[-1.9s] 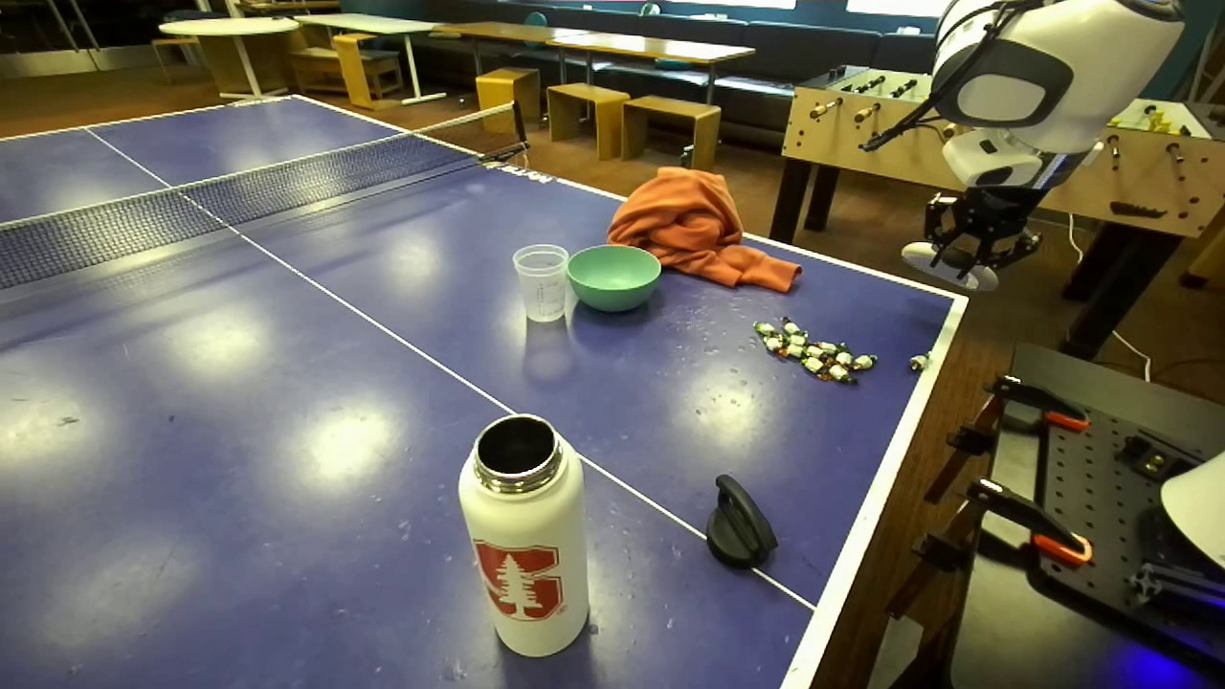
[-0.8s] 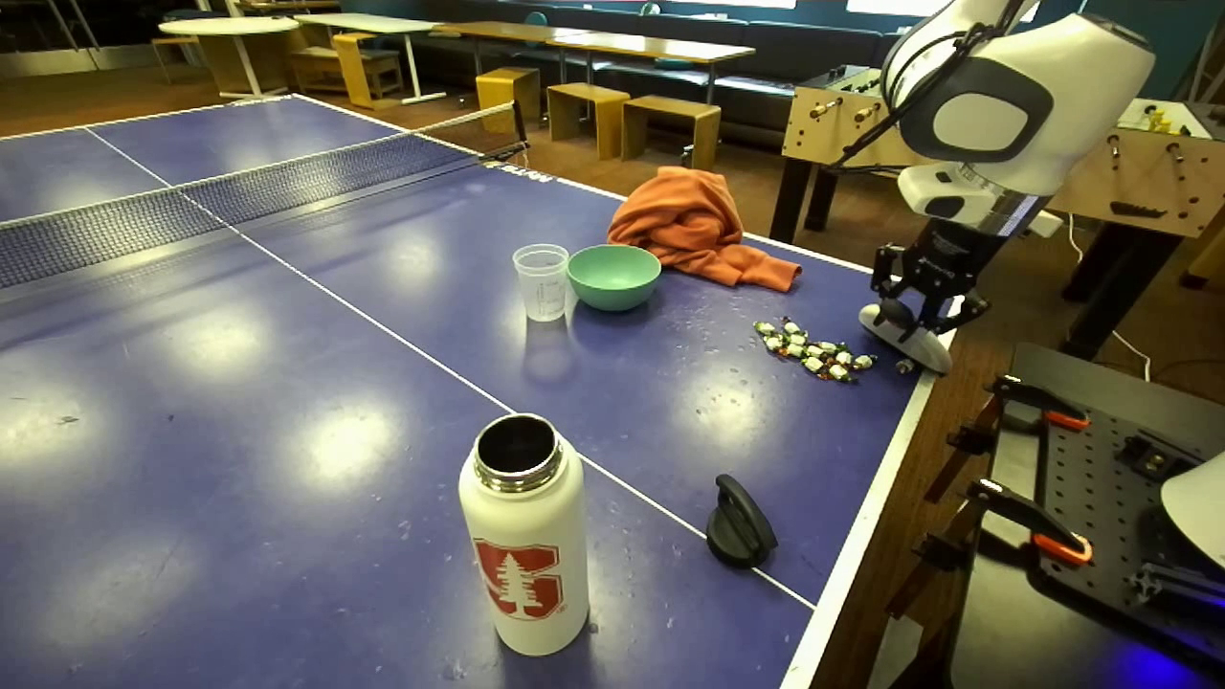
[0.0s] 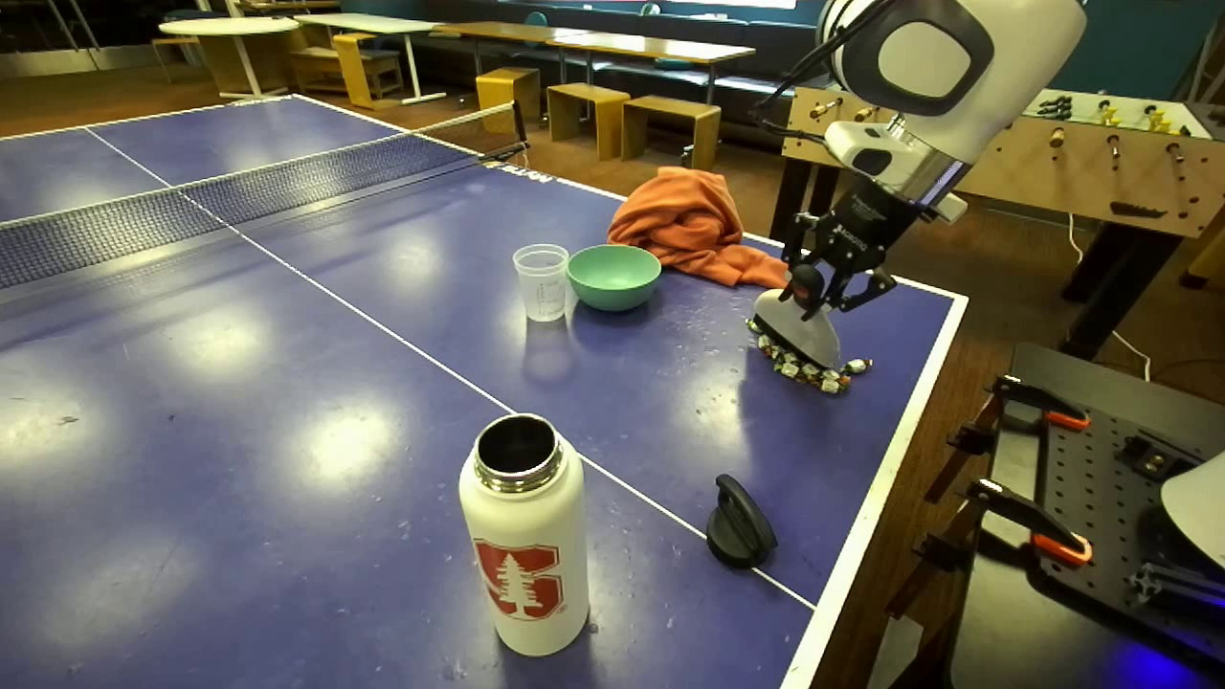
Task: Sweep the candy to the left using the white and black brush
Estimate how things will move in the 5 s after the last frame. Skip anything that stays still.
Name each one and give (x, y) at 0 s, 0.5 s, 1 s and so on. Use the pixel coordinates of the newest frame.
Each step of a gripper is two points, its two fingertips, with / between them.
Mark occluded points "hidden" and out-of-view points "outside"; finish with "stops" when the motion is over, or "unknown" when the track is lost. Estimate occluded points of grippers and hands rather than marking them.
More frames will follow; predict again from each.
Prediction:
white and black brush: (798, 325) (800, 316) (831, 299) (838, 317) (845, 336) (796, 347) (767, 352) (786, 315) (811, 279) stops
pile of wrapped candy: (802, 366) (798, 365) (798, 362) (796, 361) (795, 360) (782, 377) (771, 382) stops
gripper: (784, 301)/(805, 319) (790, 289)/(811, 307) (822, 276)/(844, 294) (860, 316)/(883, 332) (836, 331)/(861, 347) (787, 333)/(813, 351) (765, 338)/(792, 356) (787, 293)/(812, 311) (820, 246)/(841, 262) stops

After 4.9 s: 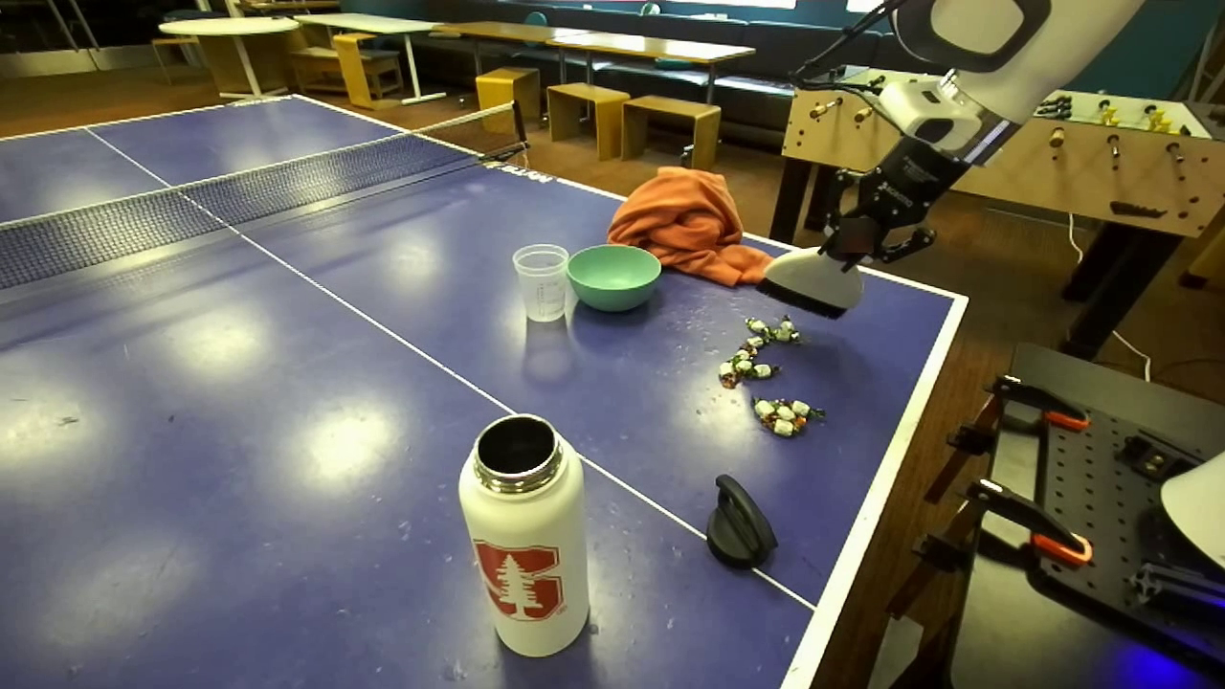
white and black brush: (817, 274) (824, 283) (808, 287) (790, 295) (775, 315) (755, 343) (729, 376) (742, 327) (761, 265) (856, 194) (873, 222)
pile of wrapped candy: (768, 375) (768, 375) (768, 375) (768, 375) (768, 382) (764, 393) (755, 408) stops
gripper: (822, 253)/(843, 269) (831, 265)/(852, 279) (811, 270)/(832, 284) (792, 279)/(814, 292) (773, 305)/(796, 318) (752, 340)/(777, 352) (734, 377)/(762, 389) (732, 396)/(762, 407) (759, 264)/(784, 279) (851, 181)/(870, 195) (861, 210)/(880, 223)

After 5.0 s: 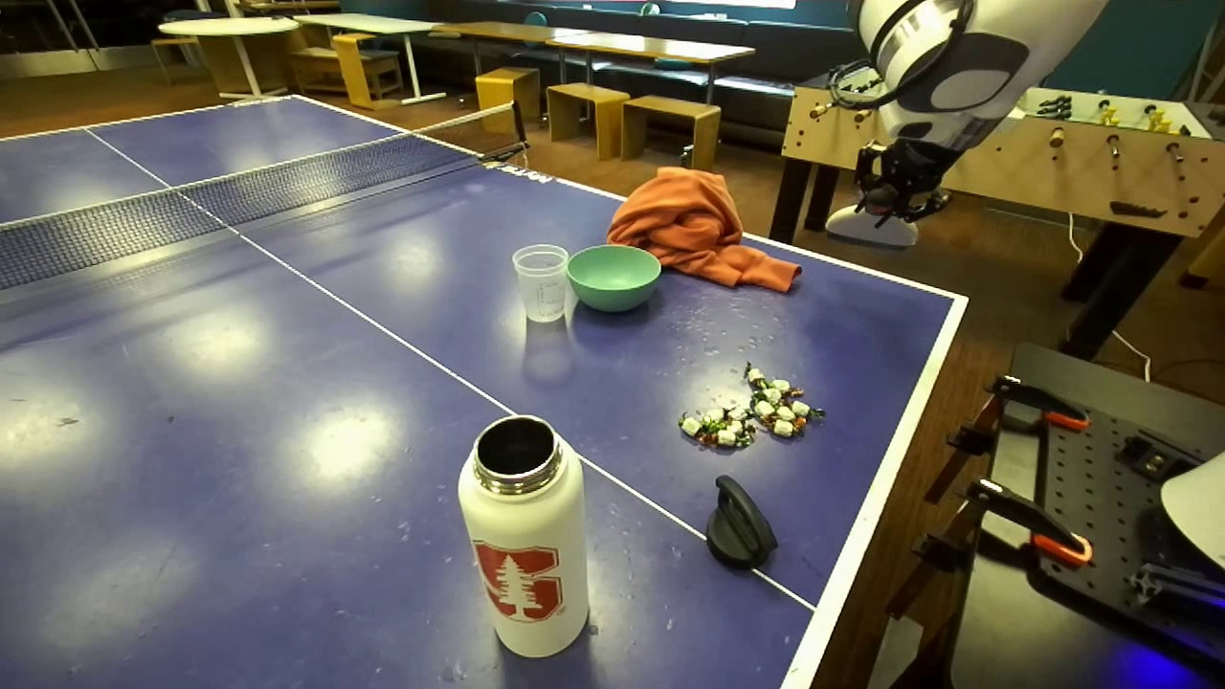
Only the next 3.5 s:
white and black brush: (873, 222) (846, 288) (869, 304) (866, 303) (848, 316) stops
gripper: (861, 210)/(880, 223) (819, 282)/(838, 295) (836, 307)/(854, 320) (831, 303)/(849, 316) (795, 276)/(833, 306) (799, 215)/(837, 258) (814, 191)/(840, 240) (844, 155)/(865, 208)

